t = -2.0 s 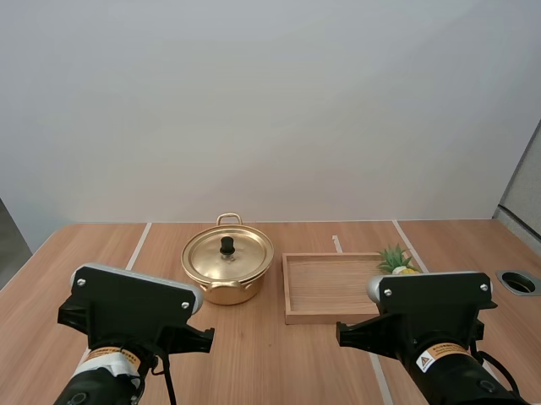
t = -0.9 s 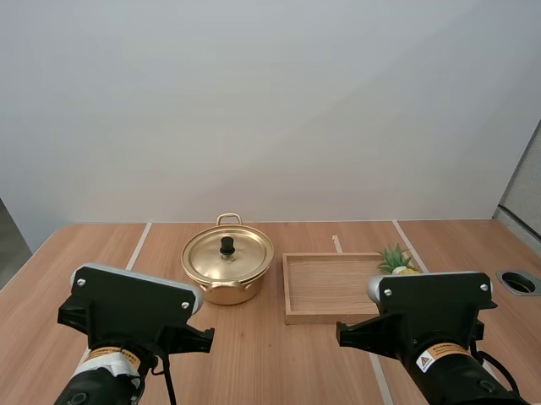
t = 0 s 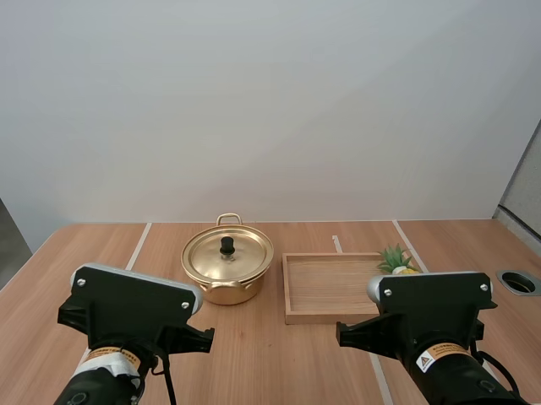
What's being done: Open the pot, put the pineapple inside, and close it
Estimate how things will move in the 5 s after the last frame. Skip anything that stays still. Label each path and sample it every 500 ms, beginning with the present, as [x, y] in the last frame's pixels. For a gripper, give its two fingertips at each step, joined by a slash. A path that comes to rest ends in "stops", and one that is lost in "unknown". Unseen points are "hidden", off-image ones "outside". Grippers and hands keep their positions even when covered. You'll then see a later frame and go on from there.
left gripper: [154, 282]/[161, 283] [154, 282]/[161, 283] [154, 282]/[161, 283] [154, 282]/[161, 283] [154, 282]/[161, 283] [154, 282]/[161, 283] [154, 282]/[161, 283] [154, 282]/[161, 283] [152, 266]/[159, 267] [148, 230]/[155, 231] [123, 166]/[132, 167]
right gripper: [384, 285]/[391, 285] [384, 285]/[391, 285] [384, 285]/[391, 285] [384, 285]/[391, 285] [384, 285]/[391, 285] [384, 285]/[391, 285] [384, 285]/[391, 285] [384, 285]/[391, 285] [386, 272]/[393, 272] [392, 244]/[399, 244] [420, 176]/[428, 175]

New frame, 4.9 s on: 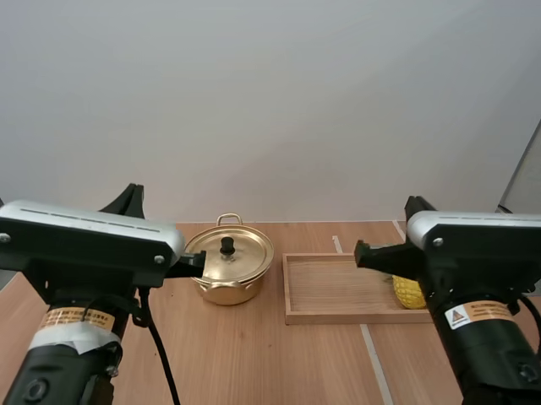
left gripper: [133, 184]/[140, 186] [97, 116]/[108, 117] [61, 27]/[72, 30] [103, 60]/[112, 62] [145, 93]/[153, 94] [181, 124]/[188, 126] [198, 143]/[204, 145] [203, 158]/[210, 160] [211, 184]/[217, 186] [219, 212]/[226, 214] [228, 240]/[234, 242]
right gripper: [412, 197]/[419, 197] [443, 116]/[453, 115] [446, 71]/[456, 69] [445, 98]/[455, 96] [444, 125]/[453, 124] [443, 147]/[451, 146] [433, 167]/[441, 166] [432, 174]/[439, 173] [431, 179]/[439, 178] [430, 184]/[438, 183] [429, 189]/[437, 188]

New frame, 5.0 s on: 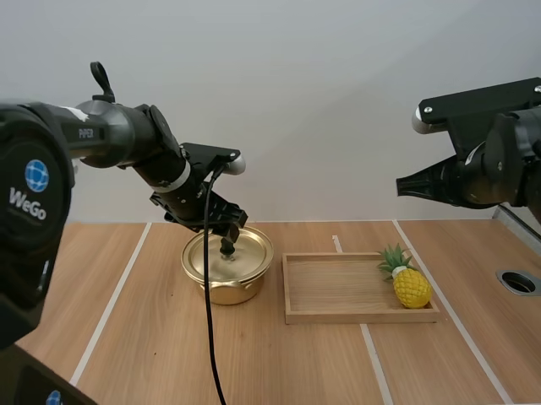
gold pot lid with black knob: [227, 253] [227, 253] [227, 253] [227, 253] [227, 250] [226, 233] [226, 217] [220, 183] [197, 87] [172, 10] [149, 0]
left gripper: [228, 240]/[234, 242] [233, 243]/[241, 245] [222, 245]/[242, 249] [219, 248]/[242, 252] [221, 246]/[241, 249] [221, 229]/[238, 232] [221, 213]/[234, 215] [215, 180]/[227, 181] [188, 82]/[202, 85] [160, 3]/[175, 5] outside
right gripper: [429, 189]/[437, 188] [429, 190]/[437, 189] [429, 192]/[436, 191] [429, 192]/[436, 191] [429, 192]/[436, 191] [429, 193]/[436, 192] [429, 193]/[436, 193] [428, 194]/[435, 193] [423, 195]/[431, 194] [418, 194]/[426, 193] [413, 196]/[420, 196]

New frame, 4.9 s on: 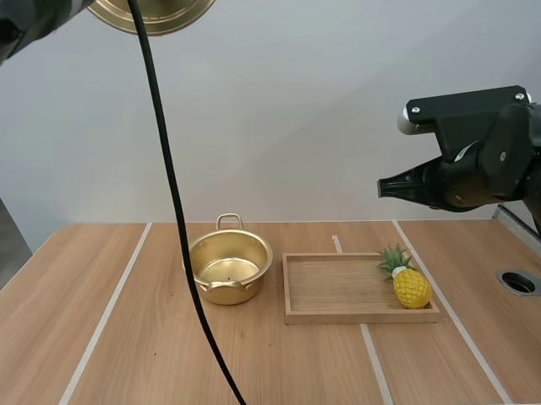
right gripper: [413, 194]/[421, 193] [410, 206]/[417, 205] [403, 224]/[410, 223] [413, 250]/[420, 248] [413, 259]/[420, 258] [410, 269]/[417, 267] [401, 274]/[427, 268] [395, 280]/[435, 271] [392, 290]/[435, 279] [393, 300]/[435, 288] [391, 299]/[432, 287]

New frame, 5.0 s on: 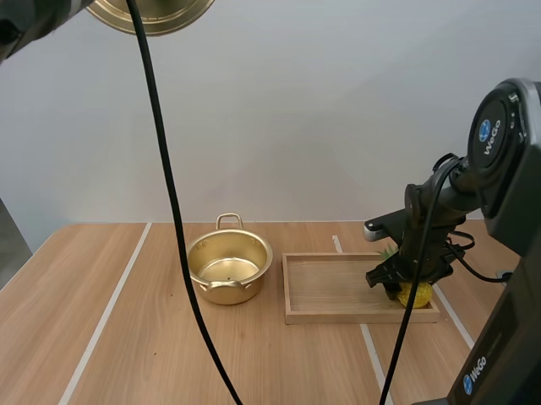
yellow toy pineapple: [408, 280] [411, 280] [410, 278] [417, 210] [425, 147] [416, 128] [381, 136] [328, 151] [270, 183] [246, 208] [238, 226]
right gripper: [391, 299]/[432, 287] [394, 295]/[427, 285] [392, 293]/[426, 283] [395, 222]/[432, 217] [400, 153]/[441, 151] [391, 129]/[434, 127] [358, 139]/[399, 136] [308, 157]/[346, 152] [253, 192]/[286, 182] [230, 218]/[260, 206] [223, 237]/[251, 224]

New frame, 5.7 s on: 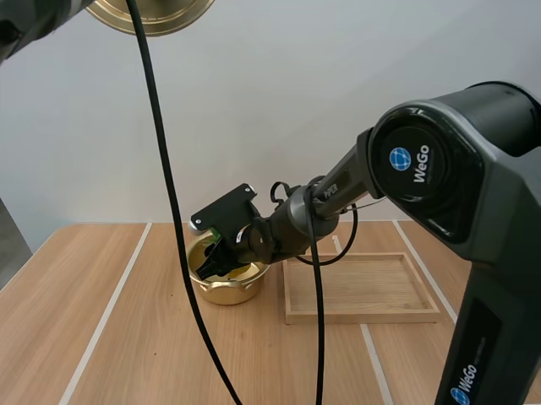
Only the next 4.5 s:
right gripper: [217, 262]/[243, 247] [216, 266]/[244, 250] [214, 266]/[246, 247] [211, 260]/[247, 240] [207, 248]/[245, 227] [200, 214]/[240, 194] [234, 179]/[277, 162] [294, 144]/[340, 129] [354, 109]/[404, 97] [380, 95]/[431, 84]

